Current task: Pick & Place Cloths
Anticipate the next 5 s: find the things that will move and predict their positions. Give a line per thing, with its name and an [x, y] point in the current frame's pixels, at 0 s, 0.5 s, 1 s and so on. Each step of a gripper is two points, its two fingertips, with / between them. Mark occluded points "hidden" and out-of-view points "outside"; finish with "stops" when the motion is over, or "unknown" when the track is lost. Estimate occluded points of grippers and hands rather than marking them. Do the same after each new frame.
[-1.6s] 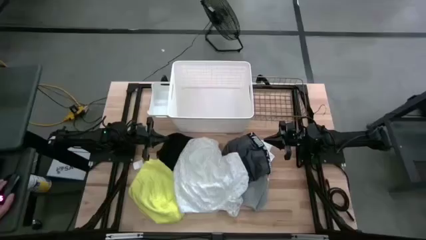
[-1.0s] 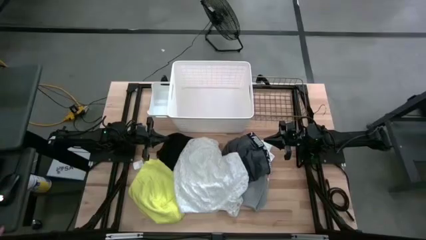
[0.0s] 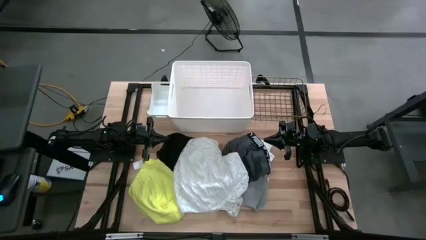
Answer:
robot's right gripper: [264, 140]/[264, 140] [264, 140]/[264, 140] [264, 140]/[264, 140] [264, 137]/[264, 137] [262, 141]/[262, 141] [257, 152]/[257, 152] [248, 160]/[248, 160] [235, 167]/[235, 167] [230, 174]/[230, 174] [218, 179]/[218, 179] [226, 180]/[226, 175]

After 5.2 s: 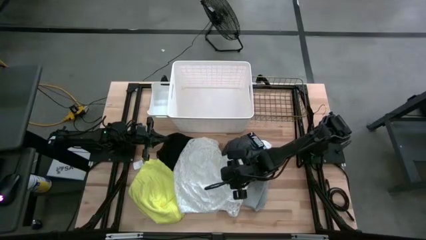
robot's right gripper: [226, 182]/[225, 173] [226, 189]/[223, 178] [219, 191]/[216, 180] [217, 185]/[216, 179] [218, 185]/[218, 185] [218, 189]/[216, 181] [218, 193]/[215, 183] [220, 208]/[215, 198] [221, 211]/[216, 201] [222, 206]/[216, 198] [223, 200]/[221, 196]

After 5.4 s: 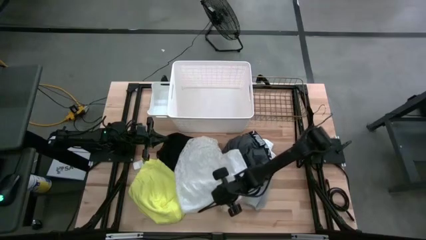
white cloth: [209, 175] [207, 173] [204, 165] [208, 145] [213, 124] [214, 95] [217, 84] [219, 81] [219, 88] [218, 95] [217, 99]
robot's right gripper: [217, 197]/[217, 196] [208, 177]/[208, 177] [208, 153]/[208, 152] [217, 125]/[217, 125] [226, 99]/[226, 99] [232, 66]/[232, 65] [228, 52]/[229, 52] [216, 57]/[216, 57] [212, 67]/[213, 67] [214, 82]/[214, 81] [219, 86]/[219, 86]

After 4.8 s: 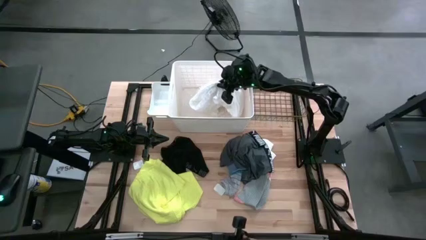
robot's right gripper: [217, 85]/[217, 84] [218, 79]/[219, 78] [215, 83]/[215, 83] [214, 84]/[216, 81] [214, 83]/[217, 79] [213, 81]/[219, 75] [218, 84]/[223, 77] [225, 105]/[229, 96] [222, 129]/[225, 119] [222, 143]/[225, 133] [224, 151]/[227, 140]

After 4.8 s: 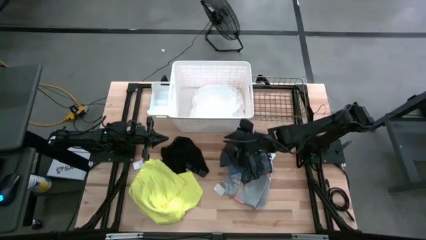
robot's left gripper: [169, 139]/[169, 139] [168, 139]/[166, 145] [163, 157]/[159, 164] [154, 190]/[149, 197] [147, 202]/[143, 210] [147, 196]/[144, 204] [151, 189]/[147, 197] [152, 193]/[147, 201] [159, 201]/[150, 211] [156, 196]/[146, 204] [157, 192]/[148, 200]
robot's right gripper: [223, 150]/[225, 139] [224, 151]/[228, 140] [228, 149]/[232, 139] [229, 153]/[233, 142] [230, 159]/[234, 148] [231, 160]/[235, 149] [233, 160]/[237, 149] [235, 161]/[238, 151] stops

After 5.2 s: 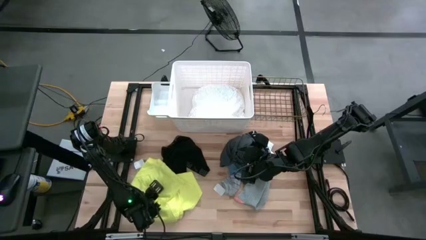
yellow cloth: [166, 190] [167, 196] [176, 207] [186, 192] [195, 169] [202, 153] [208, 139] [212, 138] [216, 135] stops
robot's left gripper: [153, 195]/[149, 200] [152, 205]/[151, 207] [162, 206]/[161, 208] [169, 188]/[168, 190] [179, 163]/[179, 165] [187, 148]/[187, 149] [197, 133]/[197, 135] [206, 132]/[205, 133] [212, 131]/[212, 133] [222, 142]/[222, 144] [225, 147]/[225, 149]
robot's right gripper: [236, 161]/[240, 151] [236, 162]/[240, 151] [236, 161]/[240, 151] [235, 162]/[239, 151] [230, 157]/[234, 145] [237, 159]/[244, 147] [236, 175]/[239, 161] [227, 166]/[232, 147] [220, 154]/[227, 133] [217, 140]/[225, 120] [217, 140]/[222, 126]

